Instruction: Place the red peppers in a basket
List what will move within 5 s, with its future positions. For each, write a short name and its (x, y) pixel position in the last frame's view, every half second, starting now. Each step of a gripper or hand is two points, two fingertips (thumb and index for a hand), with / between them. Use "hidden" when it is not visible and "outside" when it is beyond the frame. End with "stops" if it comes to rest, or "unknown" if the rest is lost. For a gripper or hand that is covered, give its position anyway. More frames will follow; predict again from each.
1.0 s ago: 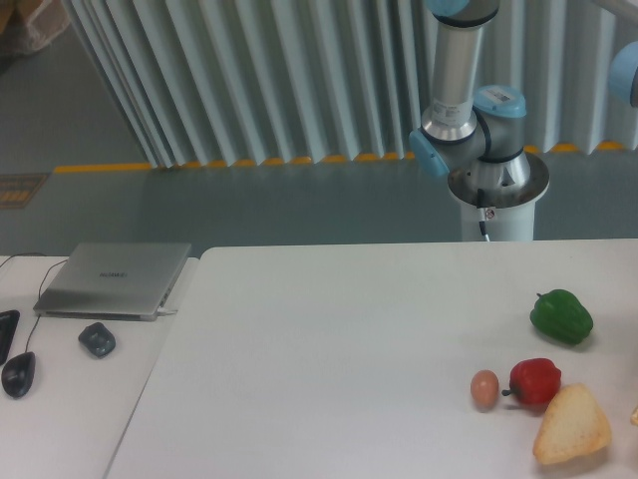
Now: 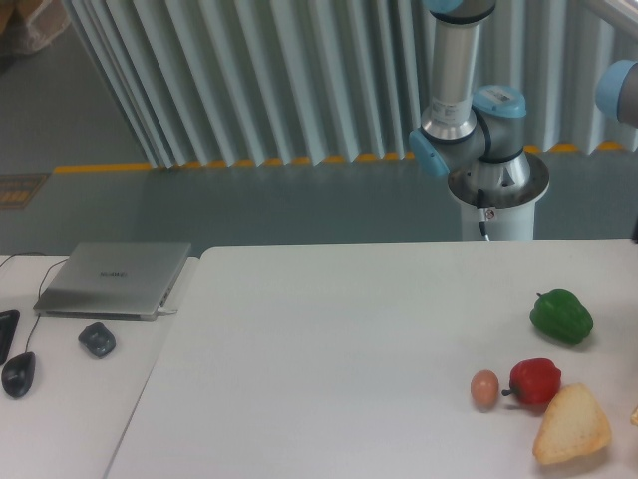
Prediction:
red bell pepper: (534, 381) (534, 381) (534, 381) (534, 381) (534, 381) (534, 381) (534, 383) (538, 378) (546, 361) hidden hidden
gripper: outside (634, 325)/(571, 297) (570, 343)/(522, 309) (575, 335)/(531, 298) (567, 372)/(522, 336) (567, 395)/(520, 358) (561, 404)/(514, 368) (540, 384)/(537, 382) (567, 348)/(567, 348) outside outside

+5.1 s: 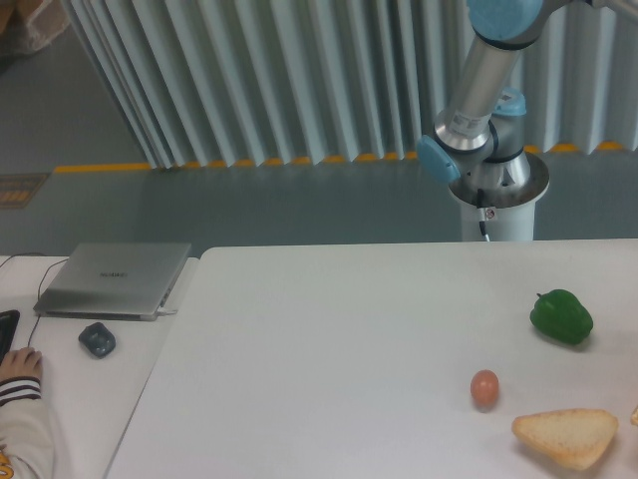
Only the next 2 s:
human hand: (1, 368)/(11, 351) (1, 368)/(12, 351) (1, 369)/(11, 352) (0, 379)/(9, 364) (0, 391)/(8, 375)

